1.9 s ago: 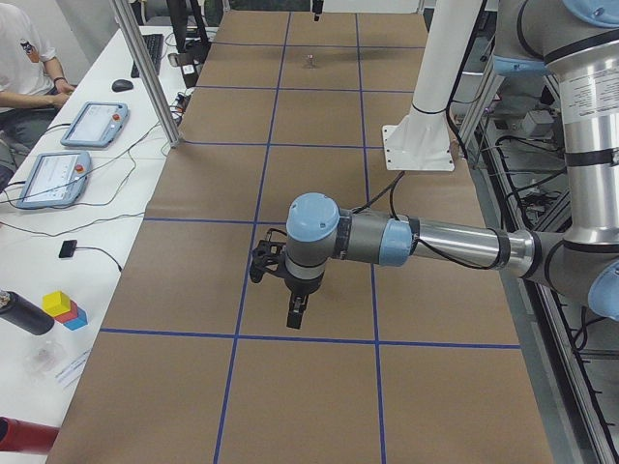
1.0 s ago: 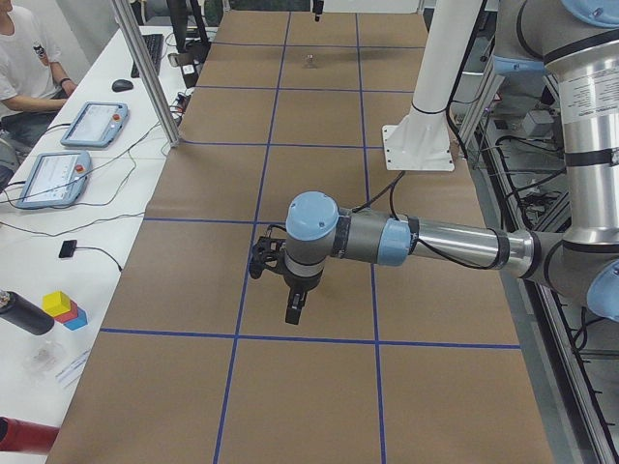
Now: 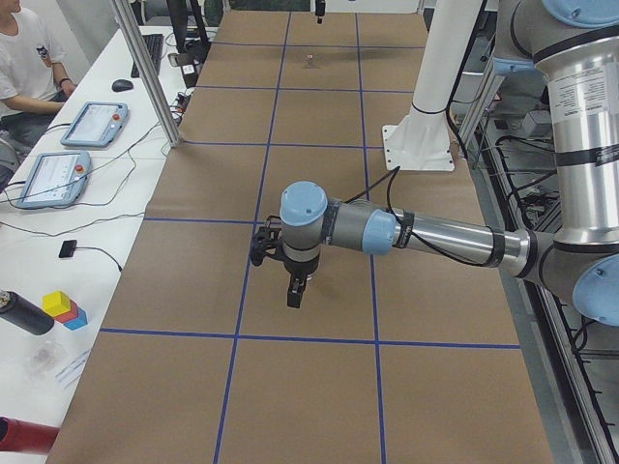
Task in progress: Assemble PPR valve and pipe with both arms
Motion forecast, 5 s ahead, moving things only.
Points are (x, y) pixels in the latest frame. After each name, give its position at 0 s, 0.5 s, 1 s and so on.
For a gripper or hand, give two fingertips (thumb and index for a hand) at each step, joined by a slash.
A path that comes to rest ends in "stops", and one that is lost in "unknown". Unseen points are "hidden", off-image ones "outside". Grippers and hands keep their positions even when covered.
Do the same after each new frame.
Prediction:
white PPR valve: (309, 268) (309, 268) (309, 268) (309, 268) (309, 268) (309, 268) (309, 268) (309, 268) (308, 260) (303, 228) (296, 186)
hand on the left: (63, 104)/(64, 108) (63, 104)/(64, 108) (68, 97)/(70, 100) (90, 92)/(94, 91) (118, 87)/(126, 81) stops
robot's left gripper: (295, 302)/(303, 270) (299, 274)/(304, 247) (305, 270)/(311, 244) (305, 270)/(312, 245) (305, 276)/(312, 252) (303, 276)/(310, 252) (301, 274)/(309, 251) (303, 271)/(307, 256) (302, 263)/(305, 253) (297, 227)/(299, 218) (288, 175)/(289, 167)

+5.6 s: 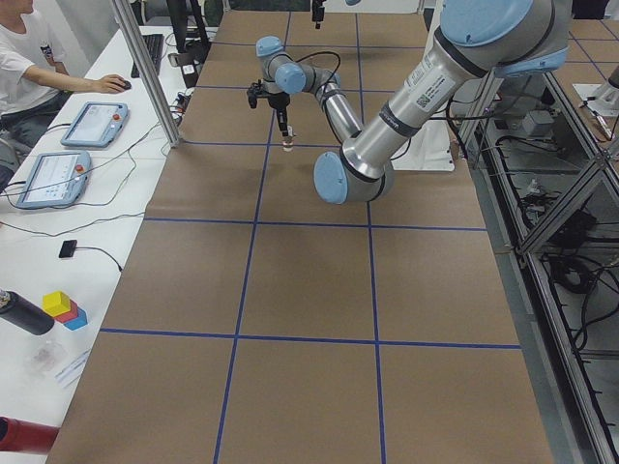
hand on the left: (117, 87)/(127, 82) (117, 87)/(127, 82) (117, 87)/(126, 82) (116, 86)/(125, 82) (117, 87)/(127, 83) (90, 85)/(97, 85) (68, 91)/(72, 95) (60, 114)/(59, 118) stops
robot's left gripper: (286, 137)/(285, 131) (280, 130)/(279, 124) (284, 130)/(283, 125) (286, 131)/(285, 126) (286, 132)/(285, 127) (286, 132)/(284, 121) (291, 142)/(291, 129) (296, 174)/(299, 159) (296, 191)/(300, 174) stops
robot's right gripper: (318, 28)/(314, 21) (318, 29)/(314, 22) (318, 30)/(314, 23) (318, 31)/(314, 24) (319, 32)/(315, 24) (319, 32)/(315, 25) (319, 39)/(315, 31) (314, 56)/(310, 47) (314, 63)/(310, 55) stops

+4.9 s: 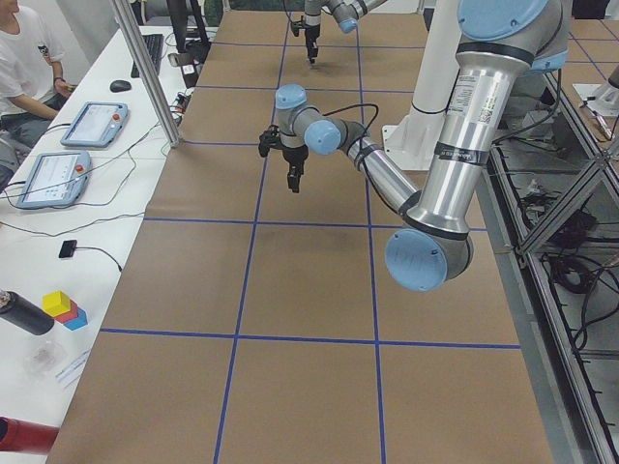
small metal pipe fitting: (310, 61) (310, 61) (305, 67) (299, 74) (292, 81) (290, 96) (287, 111) (286, 116) stops
robot's left gripper: (296, 192)/(300, 175) (296, 193)/(300, 176) (296, 193)/(300, 176) (296, 201)/(301, 184) (293, 221)/(301, 199) (292, 230)/(299, 207) (294, 237)/(301, 213) stops
robot's right gripper: (313, 63)/(310, 58) (311, 60)/(310, 58) (309, 57)/(307, 55) (298, 57)/(297, 54) (293, 79)/(293, 76) (292, 103)/(294, 99) (288, 113)/(290, 110) (287, 116)/(289, 112) stops

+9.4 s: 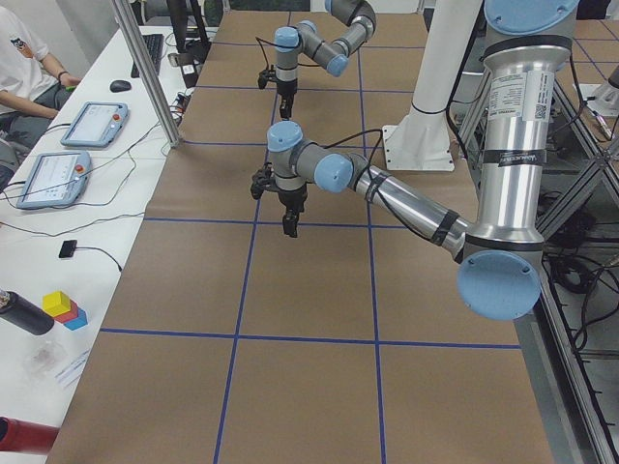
hand on the right: (72, 86)/(80, 81) (72, 86)/(81, 80) (72, 87)/(81, 79) (72, 86)/(81, 78) (68, 81)/(78, 76) (63, 75)/(75, 75) (64, 72)/(75, 72) (65, 70)/(76, 69) stops
robot's left gripper: (293, 236)/(300, 213) (293, 236)/(300, 213) (293, 237)/(300, 213) (293, 236)/(300, 213) (290, 241)/(297, 217) (288, 270)/(299, 244) (288, 293)/(298, 265) (294, 297)/(301, 266) (294, 294)/(301, 263) (292, 289)/(300, 259) (297, 299)/(302, 268)
robot's right gripper: (287, 124)/(289, 118) (287, 124)/(289, 117) (285, 122)/(288, 115) (285, 98)/(288, 91) (293, 62)/(295, 53) (298, 31)/(296, 21) (302, 12)/(299, 4) stops

